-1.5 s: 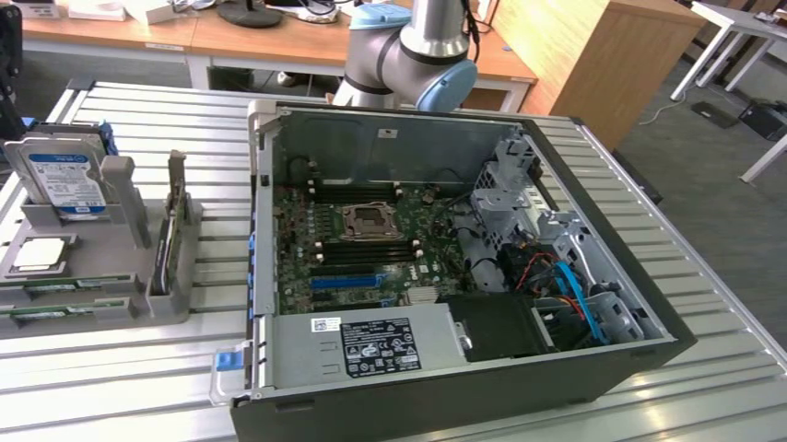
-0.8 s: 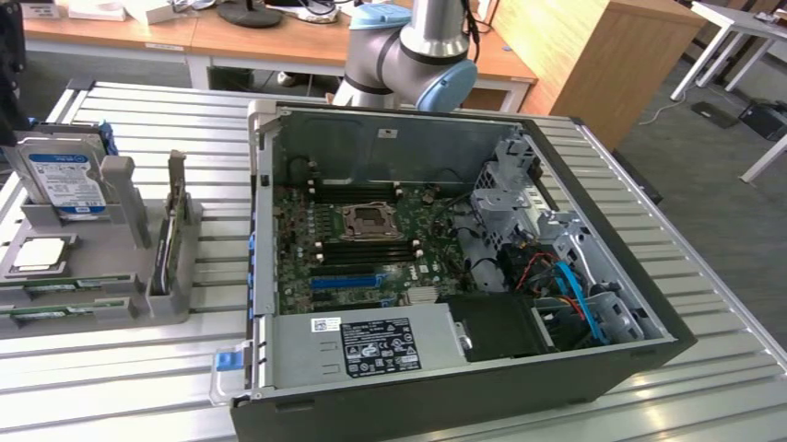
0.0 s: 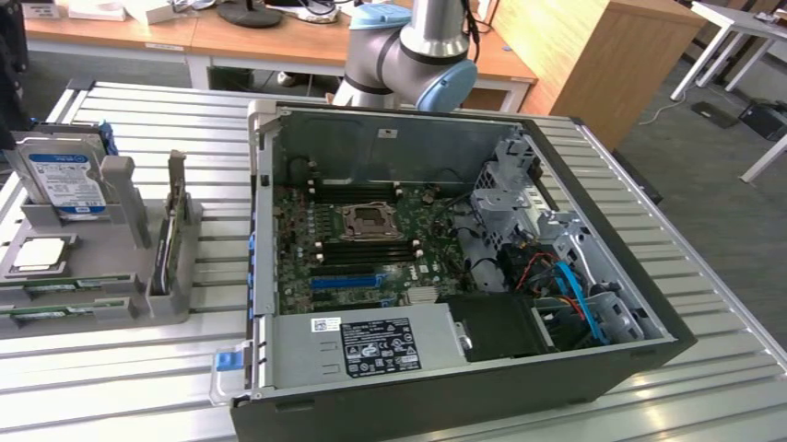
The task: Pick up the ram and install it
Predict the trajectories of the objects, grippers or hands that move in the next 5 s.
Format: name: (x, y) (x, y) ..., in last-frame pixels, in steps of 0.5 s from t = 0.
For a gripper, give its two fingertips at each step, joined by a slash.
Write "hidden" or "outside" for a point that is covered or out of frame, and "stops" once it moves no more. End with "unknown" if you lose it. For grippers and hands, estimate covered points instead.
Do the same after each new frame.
black two-finger gripper: (4, 147)/(21, 130) (6, 152)/(23, 134) (8, 157)/(26, 138) (11, 161)/(28, 142) (13, 165)/(30, 145) (14, 168)/(32, 148) (16, 171)/(33, 150) (18, 175)/(35, 154) (20, 178)/(37, 158) (21, 182)/(38, 161) (23, 185)/(39, 164)

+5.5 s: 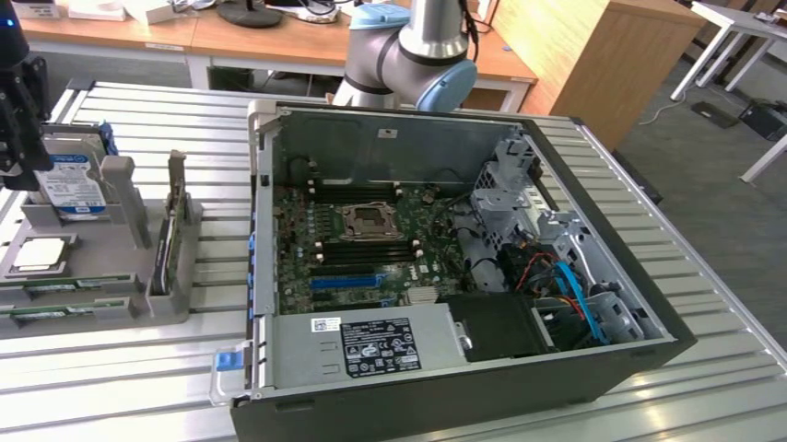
black two-finger gripper: (25, 189)/(42, 168) (26, 192)/(44, 172) (28, 195)/(45, 176) (31, 199)/(47, 178) (33, 203)/(49, 182) (35, 206)/(51, 185) (36, 209)/(52, 188) (38, 213)/(54, 192) stops

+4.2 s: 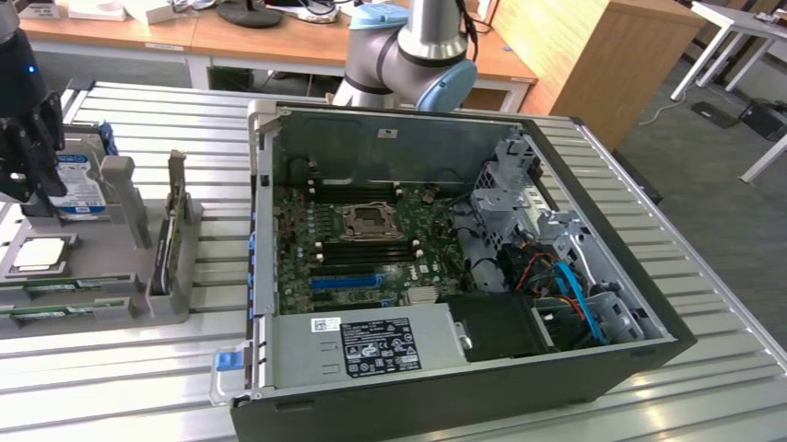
black two-finger gripper: (41, 215)/(55, 194) (39, 217)/(54, 195) (38, 218)/(53, 197) (36, 220)/(52, 198) (35, 222)/(51, 200) (32, 225)/(48, 203) (28, 230)/(44, 206) (23, 234)/(40, 210) (18, 238)/(36, 215) stops

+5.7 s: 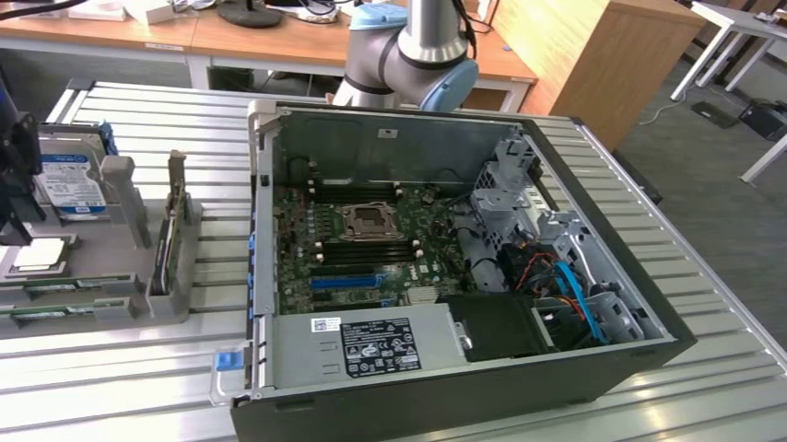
black two-finger gripper: (16, 244)/(33, 220) (18, 247)/(36, 223) (21, 249)/(38, 226) (23, 252)/(39, 228) (23, 253)/(40, 229) (21, 256)/(39, 231) (18, 259)/(36, 235) (15, 264)/(33, 239) (12, 269)/(31, 243) stops

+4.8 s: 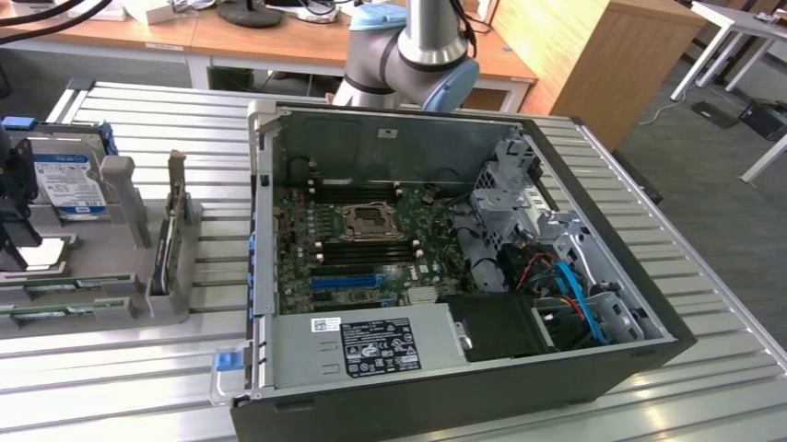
black two-finger gripper: (11, 270)/(30, 244) (13, 272)/(31, 247) (15, 274)/(33, 249) (18, 277)/(35, 251) (21, 280)/(37, 255) (21, 281)/(37, 256) (21, 283)/(37, 257) stops

